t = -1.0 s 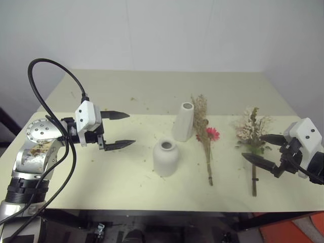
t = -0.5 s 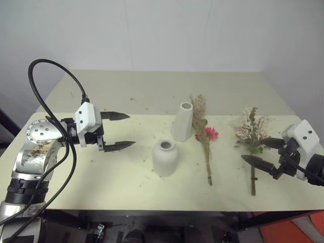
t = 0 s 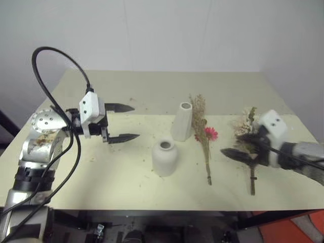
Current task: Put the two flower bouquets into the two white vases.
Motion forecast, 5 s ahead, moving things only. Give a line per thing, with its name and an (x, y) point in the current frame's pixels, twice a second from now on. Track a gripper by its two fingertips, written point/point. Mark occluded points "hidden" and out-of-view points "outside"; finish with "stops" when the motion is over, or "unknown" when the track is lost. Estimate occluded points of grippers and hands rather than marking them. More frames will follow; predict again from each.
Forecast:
dried grass bouquet with red flower: (204, 132) (204, 132) (211, 89) (219, 47) (212, 16) (196, 17) (193, 32) (189, 43) (183, 52) (180, 62) (178, 72)
left gripper: (135, 109)/(140, 135) (153, 101)/(156, 127) (149, 101)/(153, 126) (145, 101)/(150, 126) (141, 103)/(148, 128) (138, 107)/(145, 130) (138, 106)/(145, 130) (138, 107)/(145, 131) (139, 107)/(146, 131) stops
right gripper: (220, 150)/(236, 137) (199, 155)/(214, 134) (205, 123)/(217, 108) (210, 92)/(220, 81) (201, 62)/(208, 56) (187, 55)/(191, 56) (186, 68)/(190, 69) (183, 79)/(187, 79) (181, 89)/(187, 88) (194, 99)/(208, 94) (207, 109)/(229, 100)

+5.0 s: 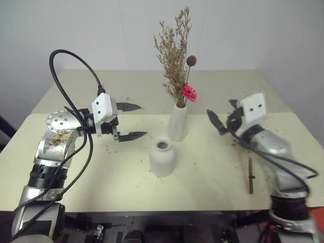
pink rose and white flower bouquet: (252, 139) (252, 139) (250, 138) (240, 128) (222, 86) (204, 45) (183, 40) (181, 53) (179, 65) (183, 82) (187, 99)
left gripper: (141, 107)/(147, 132) (154, 108)/(155, 138) (163, 111)/(162, 142) (160, 111)/(160, 142) (148, 116)/(149, 145) (136, 122)/(139, 149) (131, 123)/(135, 148) (131, 121)/(134, 147) (131, 119)/(134, 145) stops
right gripper: (207, 109)/(229, 100) (243, 150)/(250, 134) (241, 160)/(249, 146) (238, 150)/(244, 143) (210, 119)/(217, 114) (183, 87)/(190, 85) (161, 88)/(167, 86) (159, 103)/(165, 100) (158, 114)/(163, 111) (158, 128)/(167, 118) (158, 141)/(172, 125)

